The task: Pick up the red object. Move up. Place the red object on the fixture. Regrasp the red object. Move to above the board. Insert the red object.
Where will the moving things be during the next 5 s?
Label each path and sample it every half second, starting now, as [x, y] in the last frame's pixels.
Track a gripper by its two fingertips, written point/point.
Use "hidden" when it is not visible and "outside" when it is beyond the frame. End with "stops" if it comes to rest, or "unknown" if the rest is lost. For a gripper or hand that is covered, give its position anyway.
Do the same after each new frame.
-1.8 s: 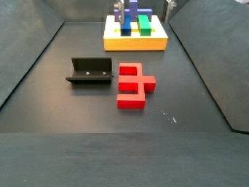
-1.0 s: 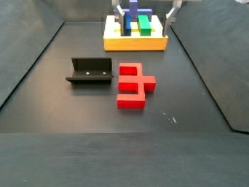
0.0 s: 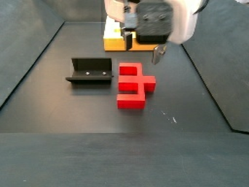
red three-pronged block: [135, 85] [135, 85] [135, 85] [135, 85] [135, 85] [135, 85] [134, 86] [134, 86] [134, 87] [134, 85] [134, 79]
gripper: [128, 48]/[153, 61] [133, 54]/[148, 71] [140, 60]/[148, 78] [145, 65]/[150, 84] [146, 72]/[149, 91] [146, 76]/[147, 94] [145, 78]/[147, 90] [144, 80]/[145, 89] [144, 81]/[146, 89] [146, 82]/[147, 91] [148, 69]/[149, 78]

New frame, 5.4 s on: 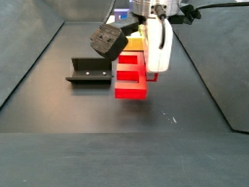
red three-pronged block: [135, 74] [127, 68] [119, 63] [115, 61] [111, 59] [107, 56] [102, 53] [98, 51] [94, 48] [92, 50] [92, 59]
gripper: [146, 69]/[148, 77] [139, 58]/[141, 66] [130, 52]/[133, 59] [121, 47]/[127, 53] [115, 44]/[123, 50] [110, 41]/[119, 47] [105, 37]/[115, 41] [96, 33]/[108, 36] [88, 31]/[101, 33] [86, 35]/[99, 36] [84, 45]/[97, 45]

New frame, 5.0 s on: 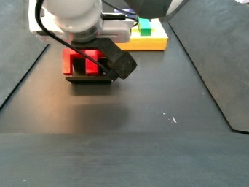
red three-pronged block: [92, 59] [92, 61] [91, 62] stops
gripper: [84, 45]/[97, 45] [83, 47]/[95, 47] [82, 48]/[95, 47] [73, 48]/[101, 46] [70, 45]/[99, 43] [68, 43]/[98, 41] [68, 40]/[99, 38] [69, 36]/[100, 33] [70, 38]/[101, 36] [74, 35]/[104, 34] [78, 40]/[107, 39]

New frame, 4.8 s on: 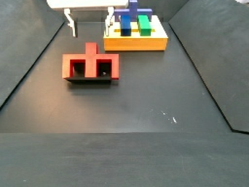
red three-pronged block: [91, 64] [91, 64] [91, 64] [91, 64] [91, 64] [91, 64] [92, 63] [93, 62] [91, 62] [87, 44] [82, 16]
gripper: [76, 36]/[105, 35] [79, 39]/[107, 39] [78, 45]/[106, 45] [79, 50]/[107, 49] [79, 52]/[107, 51] [79, 51]/[106, 51] [87, 52]/[99, 52] [88, 51]/[100, 51] [85, 50]/[98, 50] [82, 44]/[96, 44] outside

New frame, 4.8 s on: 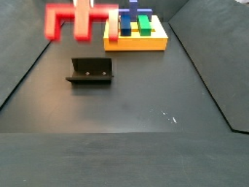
red three-pronged block: [82, 16] hidden hidden hidden hidden hidden [137, 2] [136, 7] [136, 13] [136, 18] [135, 20]
gripper: [76, 9]/[92, 9] outside outside outside outside outside outside outside [130, 3]/[141, 3] [130, 7]/[140, 7] [130, 9]/[140, 9]

